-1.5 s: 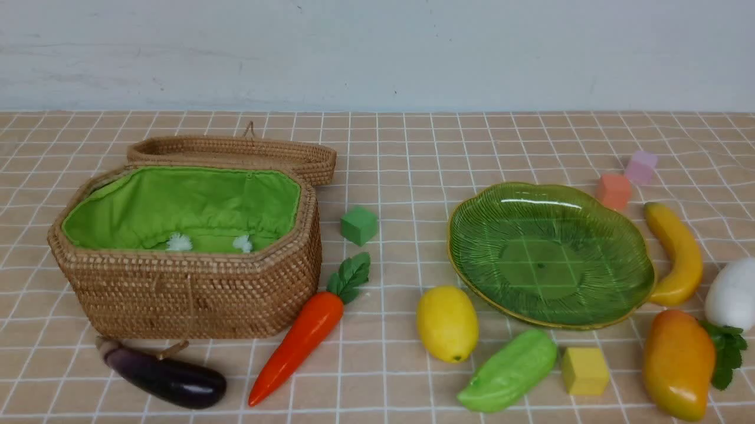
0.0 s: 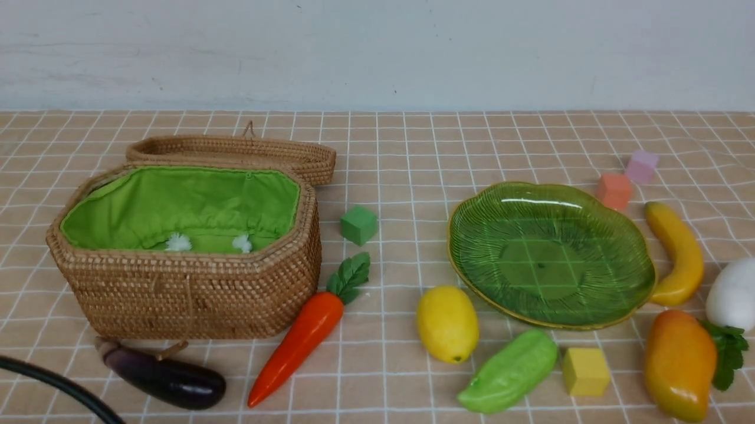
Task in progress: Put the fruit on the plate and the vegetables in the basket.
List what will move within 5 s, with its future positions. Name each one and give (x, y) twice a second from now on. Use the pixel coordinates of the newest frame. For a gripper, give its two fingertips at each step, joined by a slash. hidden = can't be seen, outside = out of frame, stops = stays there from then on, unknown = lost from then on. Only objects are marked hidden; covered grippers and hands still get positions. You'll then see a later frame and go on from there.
purple eggplant: (164, 376) (164, 376) (164, 376) (120, 396) (165, 181) (219, 241) (223, 246) stops
orange carrot with leaves: (309, 331) (309, 331) (309, 331) (309, 331) (309, 331) (309, 331) (309, 331) (309, 331) (315, 333) (289, 273) (210, 207)
robot's left gripper: outside outside (197, 352)/(191, 420) (165, 393)/outside (206, 160)/(219, 200) (199, 202)/(239, 233) (283, 384)/(308, 407) (271, 363)/(309, 390) (279, 368)/(299, 381) (255, 250)/(268, 278) (135, 197)/(145, 234)

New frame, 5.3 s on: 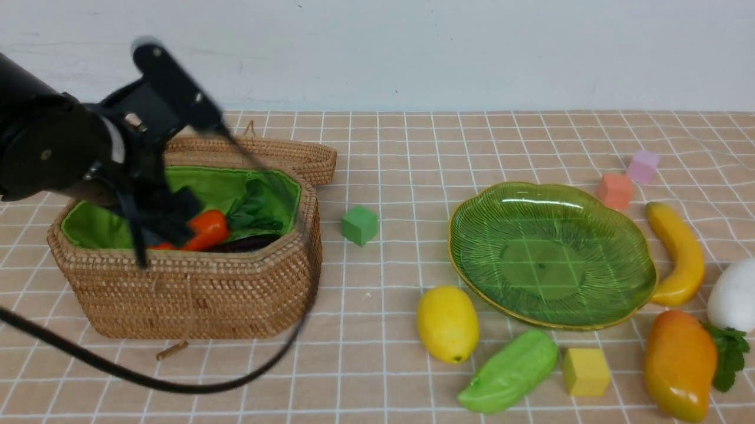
yellow lemon: (447, 323) (440, 315) (432, 307) (425, 299) (489, 216) (524, 257) (535, 275) stops
light green gourd: (510, 371) (510, 371) (510, 371) (510, 371) (510, 371) (510, 371) (510, 371) (506, 366) (460, 299) hidden hidden
robot's left gripper: (144, 164)/(189, 216) (372, 335)/(418, 352) (429, 318)/(491, 335) (394, 302)/(440, 322) (420, 225)/(467, 255) (509, 251)/(557, 284) (479, 287)/(509, 312) (475, 372)/(508, 411) (418, 332)/(440, 370) (173, 193)/(194, 227) (157, 183)/(195, 211)

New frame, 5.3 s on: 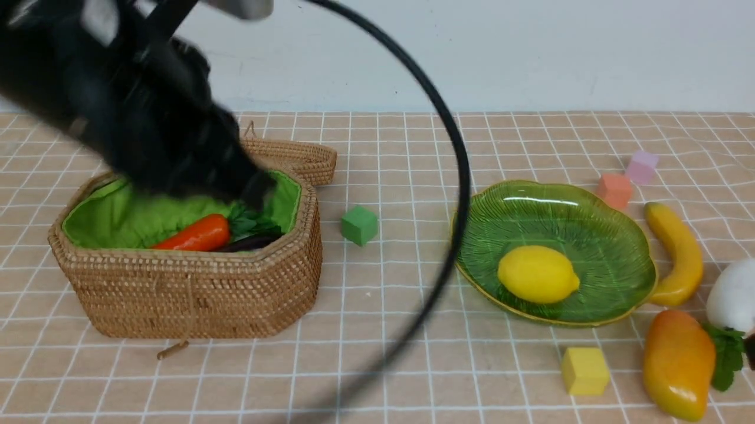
yellow lemon: (538, 274) (538, 274) (538, 274) (536, 275) (525, 279) stops
orange mango: (678, 364) (675, 363) (697, 339) (697, 305) (591, 250) (531, 221) (541, 228) (551, 236) stops
white radish with leaves: (735, 309) (735, 309) (737, 311) (738, 314) (738, 315) (728, 301) (701, 263) (675, 226) (270, 143) (197, 208) (204, 208)
robot's left gripper: (240, 191)/(240, 191) (234, 421)/(234, 421) outside (247, 391)/(247, 391) (289, 319)/(289, 319) (264, 361)/(264, 361) (259, 360)/(259, 361) (164, 314)/(165, 314) (46, 289)/(47, 290) (86, 304)/(87, 304) (193, 278)/(195, 279)
robot's right gripper: (746, 358)/outside (651, 348)/(717, 359) (629, 377)/(686, 388) (650, 284)/(710, 294) (564, 249)/(621, 251) (710, 252)/outside (691, 297)/(741, 319) (621, 206)/(672, 217) (183, 131)/(222, 102) (232, 132)/(271, 101) (655, 82)/(663, 82)

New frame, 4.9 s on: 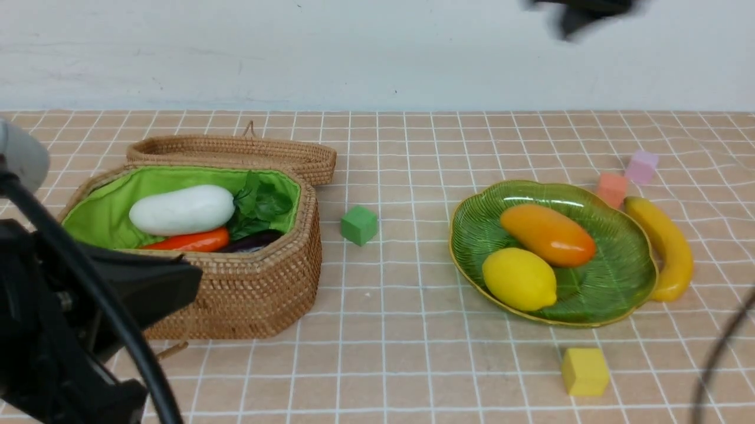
yellow banana: (667, 250) (667, 250) (668, 241) (669, 219) (604, 256) (589, 262) stops
robot's left gripper: (188, 279)/(189, 280) (198, 281)/(199, 282) (205, 294)/(207, 295) (202, 298)/(204, 300) (193, 295)/(195, 297) (106, 295)/(106, 295) (104, 376)/(104, 376) stops
robot's right gripper: (578, 43)/(584, 42) (677, 237)/(713, 248) (657, 256)/(690, 265) (676, 229)/(706, 238) (593, 244)/(628, 256) (687, 227)/(712, 231) outside outside outside outside outside

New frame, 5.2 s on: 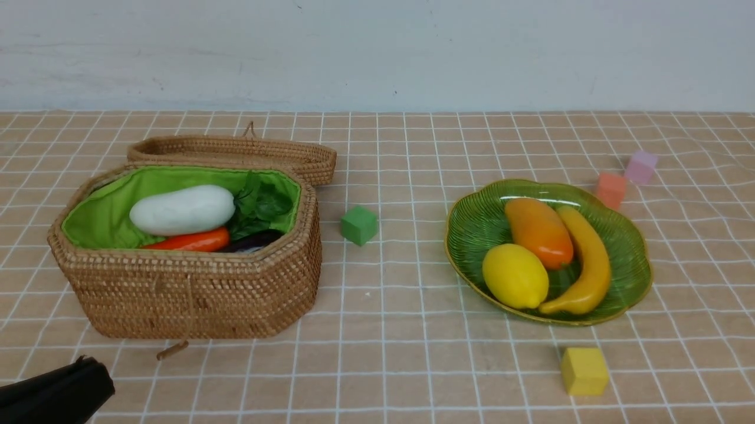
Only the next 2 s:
robot's left gripper: (102, 375)/(104, 377) (102, 375)/(105, 377) outside outside outside

